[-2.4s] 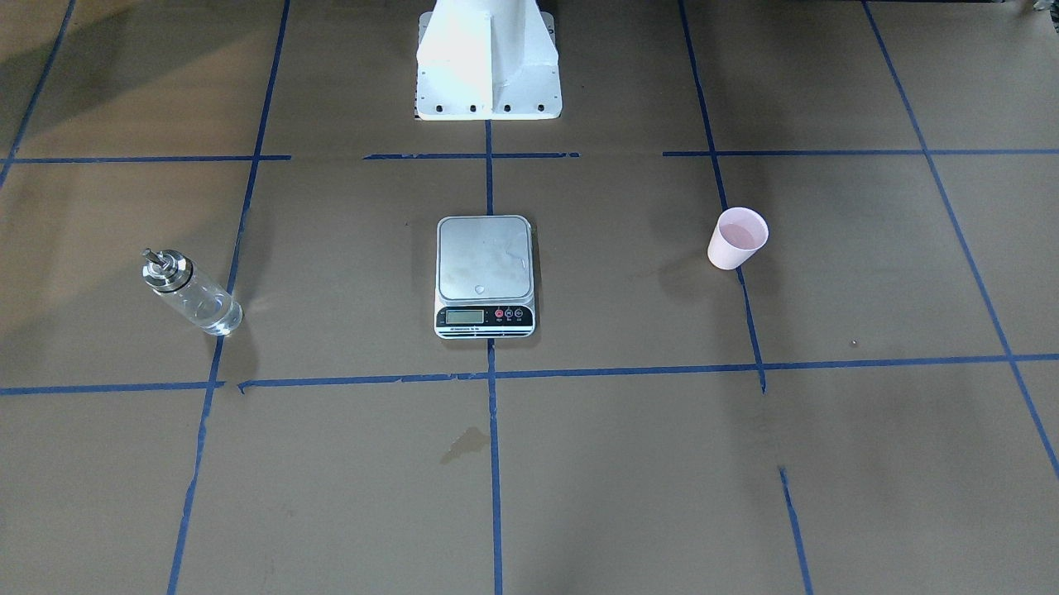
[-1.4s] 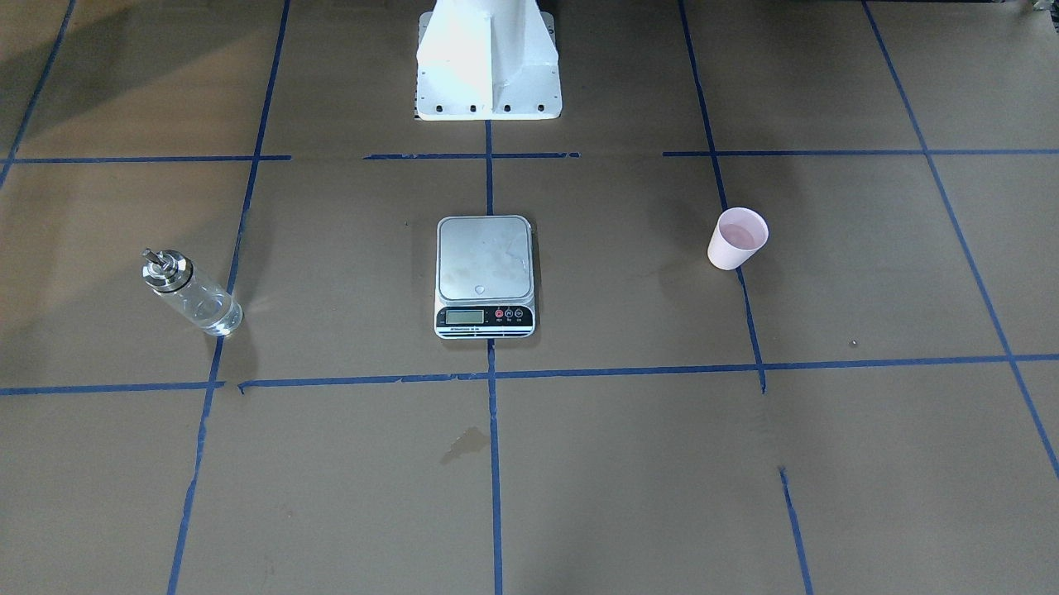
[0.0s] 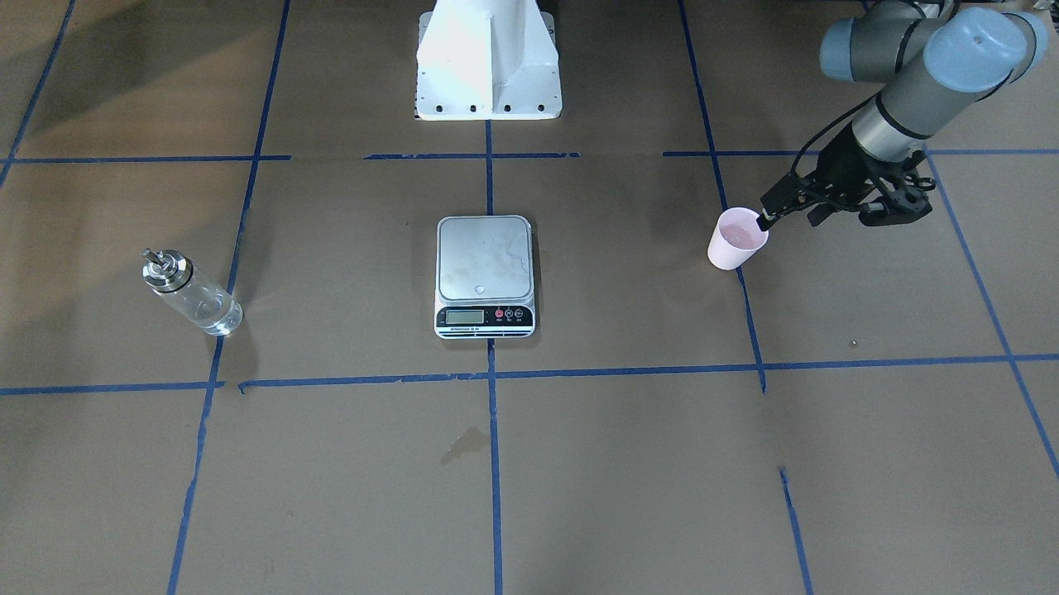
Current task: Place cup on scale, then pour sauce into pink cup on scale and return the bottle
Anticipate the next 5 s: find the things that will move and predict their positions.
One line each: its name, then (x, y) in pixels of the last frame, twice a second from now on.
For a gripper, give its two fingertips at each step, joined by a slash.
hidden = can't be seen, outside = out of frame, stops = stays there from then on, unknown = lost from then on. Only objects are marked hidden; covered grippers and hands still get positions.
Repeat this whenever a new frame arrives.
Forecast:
pink cup: (736, 238) (736, 238) (736, 238) (729, 238) (691, 240) (652, 241) (564, 240) (481, 239) stops
robot's left gripper: (810, 222)/(763, 225) (784, 223)/(738, 227) (774, 225)/(733, 229) (755, 233)/(747, 234) (758, 231)/(756, 231) (689, 233)/(688, 234) (539, 216)/(537, 217) (501, 224)/(499, 224) (497, 223)/(495, 224) (517, 203)/(476, 218) (575, 193)/(515, 210)

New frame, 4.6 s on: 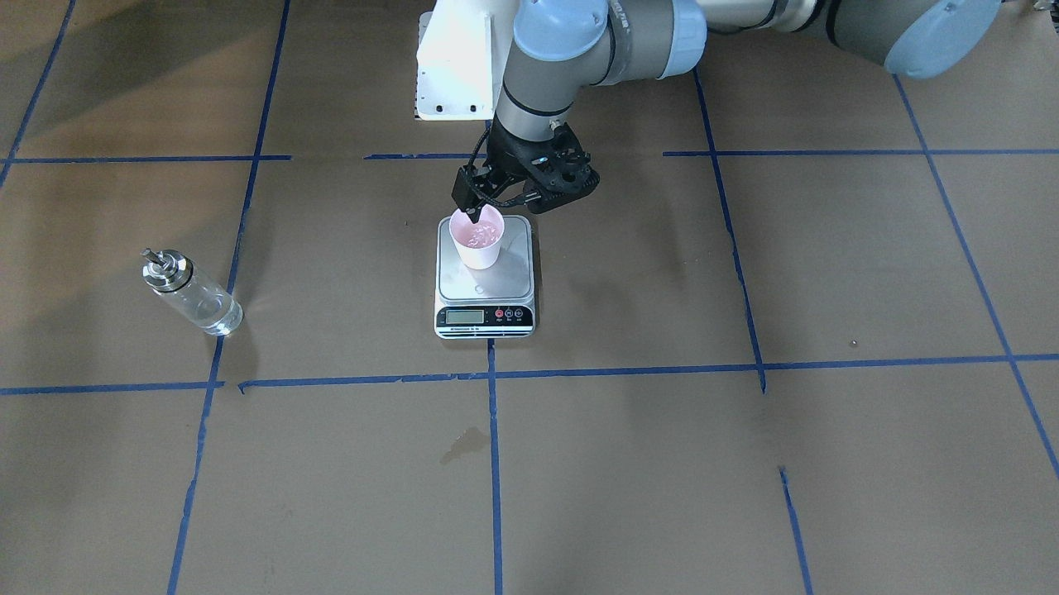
clear bottle with metal spout: (194, 294) (194, 294) (194, 294) (194, 294) (194, 294) (194, 294) (194, 294) (193, 295) (192, 301) (193, 304) (220, 294)
robot's left gripper: (523, 198)/(475, 215) (588, 197)/(527, 214) (678, 220)/(612, 234) (803, 246)/(732, 254) (947, 270)/(868, 268) (1041, 292)/(958, 286) outside/(998, 290) stops
robot's right gripper: outside outside (164, 140)/(94, 138) (212, 168)/(145, 166) (222, 230)/(156, 227) (231, 267)/(166, 262) (240, 291)/(175, 284) (233, 317)/(168, 309) (224, 333)/(175, 327) (227, 336)/(177, 335) (280, 327)/(225, 332)

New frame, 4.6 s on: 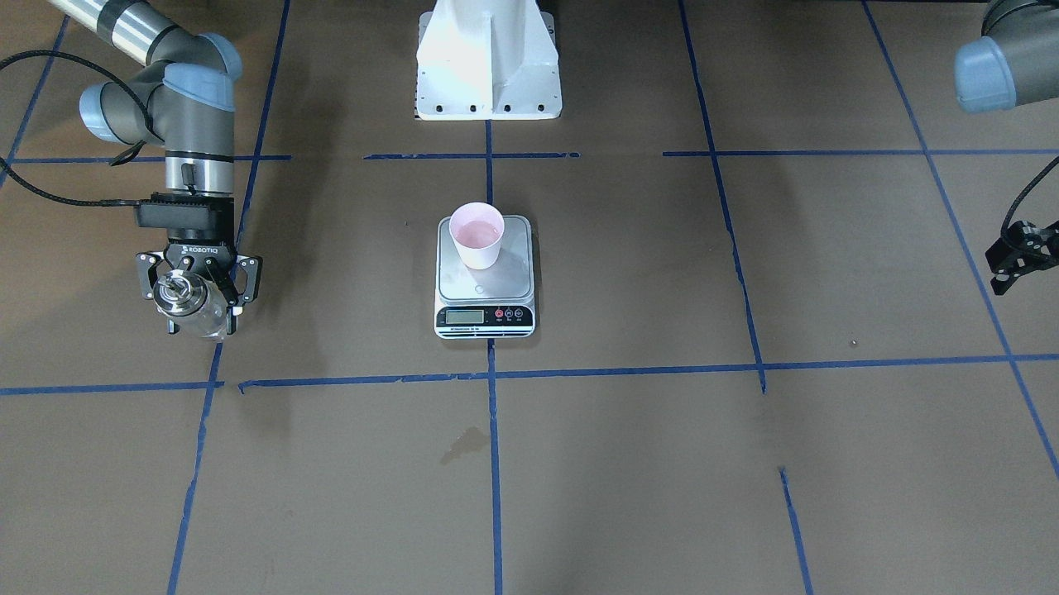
clear bottle with metal spout: (194, 304) (224, 292) (255, 280) (285, 266) (308, 243) (332, 220) (345, 209) (349, 209) (354, 209) (360, 212) (338, 221)
robot's left gripper: outside/(999, 289) outside/(999, 288) outside/(1001, 287) outside/(1003, 287) outside/(1008, 284) outside/(1012, 280) outside/(1013, 277) outside/(1015, 276) outside/(1019, 277) outside/(1025, 276) outside/(1028, 273)
robot's right gripper: (229, 335)/(178, 334) (290, 327)/(234, 332) (288, 324)/(237, 325) (287, 300)/(255, 292) (318, 265)/(296, 249) (324, 248)/(320, 225) (321, 239)/(328, 214) (324, 238)/(332, 214) (343, 250)/(334, 231) (368, 251)/(339, 239) (368, 258)/(322, 256)

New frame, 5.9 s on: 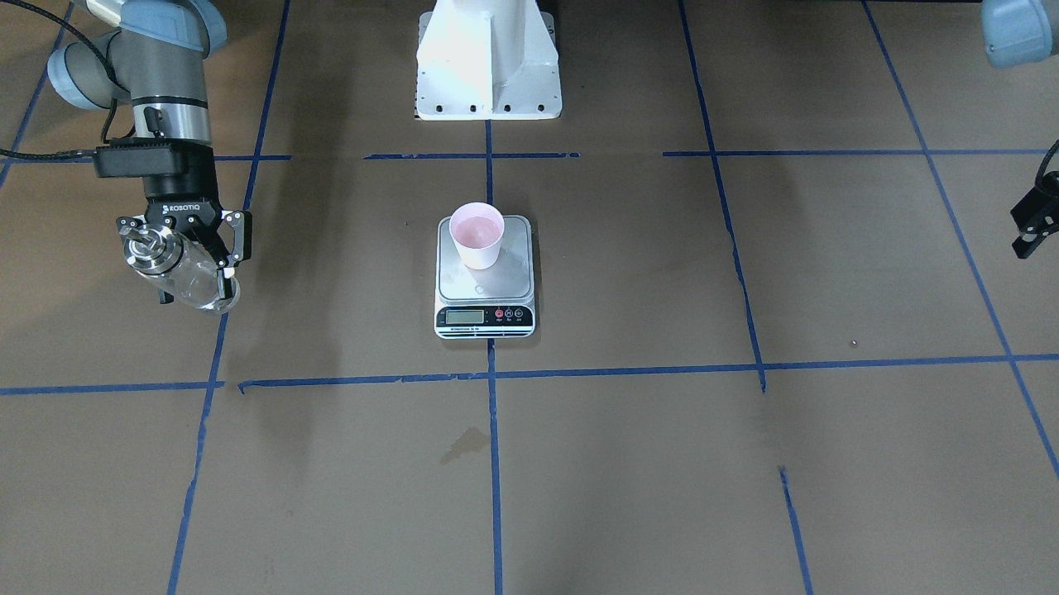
clear bottle with metal spout: (182, 271) (181, 284) (183, 290) (187, 292) (194, 295) stops
robot's right gripper: (224, 301)/(171, 305) (207, 323)/(159, 325) (225, 321)/(177, 323) (224, 322)/(177, 324) (231, 318)/(170, 320) (241, 309)/(174, 312) (230, 266)/(164, 273) (224, 206)/(160, 214) (205, 149)/(141, 156) (130, 142)/(59, 155) outside

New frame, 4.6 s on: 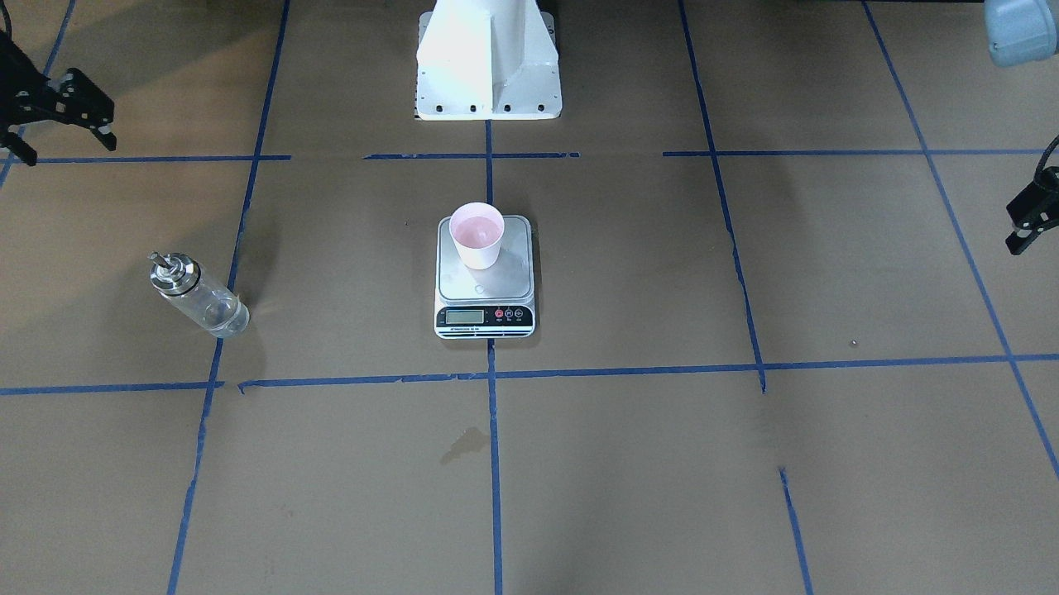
robot's left gripper: outside/(1014, 249) outside/(1035, 243) outside outside outside outside outside outside outside outside outside
robot's right gripper: (112, 145)/(40, 160) outside outside outside outside outside outside stops

